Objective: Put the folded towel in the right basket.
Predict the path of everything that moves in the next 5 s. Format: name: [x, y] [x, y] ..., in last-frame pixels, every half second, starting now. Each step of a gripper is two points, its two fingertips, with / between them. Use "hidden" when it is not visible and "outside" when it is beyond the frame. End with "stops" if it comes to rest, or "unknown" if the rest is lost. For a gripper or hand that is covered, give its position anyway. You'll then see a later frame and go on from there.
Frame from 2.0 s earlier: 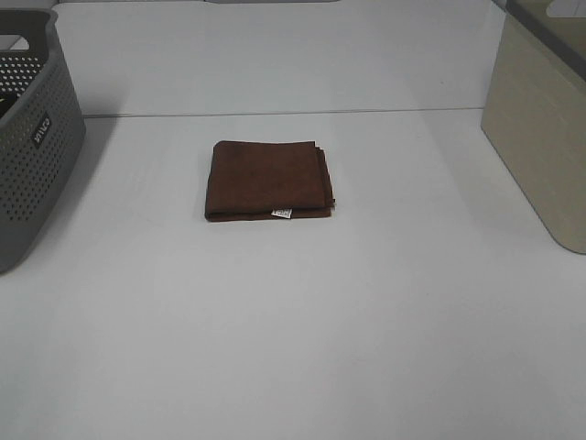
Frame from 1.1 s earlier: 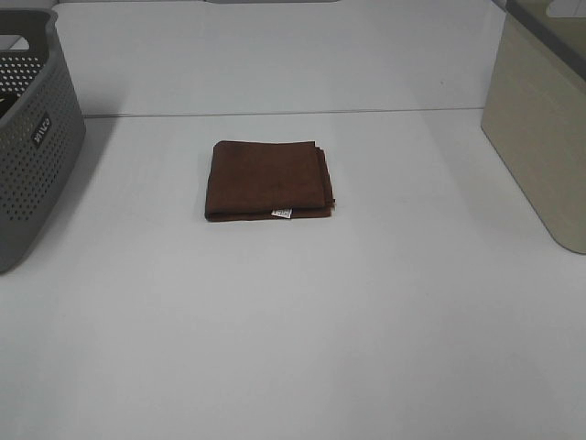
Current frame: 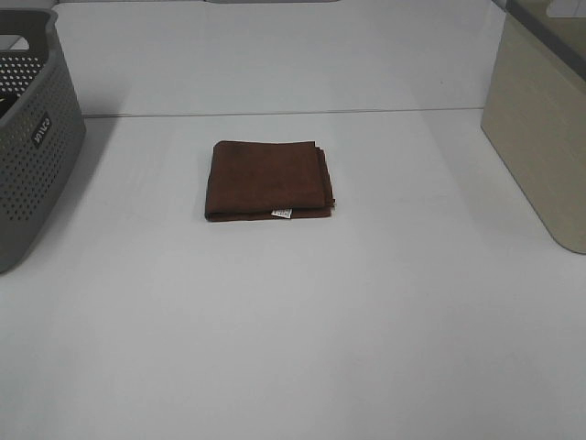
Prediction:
black robot gripper: outside outside outside outside outside outside [478, 28]/[517, 39] [388, 87]/[434, 99] [318, 134]/[360, 154] [313, 161]/[353, 180] [303, 163]/[341, 184]

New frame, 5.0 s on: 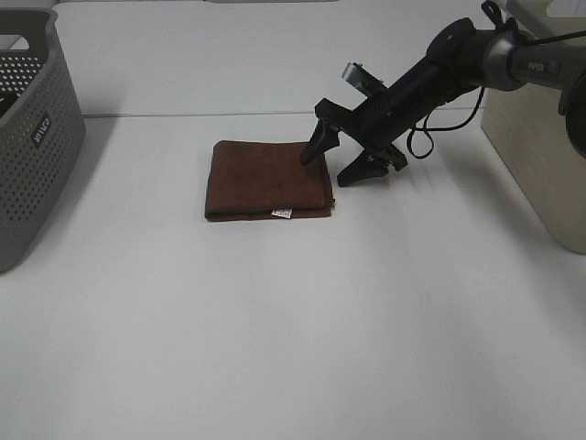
folded brown towel: [269, 181] [269, 181] [306, 136] [367, 68] [464, 15] [560, 20] hidden hidden hidden hidden hidden
black robot gripper: [303, 163]/[341, 184] [295, 173]/[318, 179] [321, 121]/[325, 122] [343, 51]/[348, 54] outside outside outside outside outside outside outside

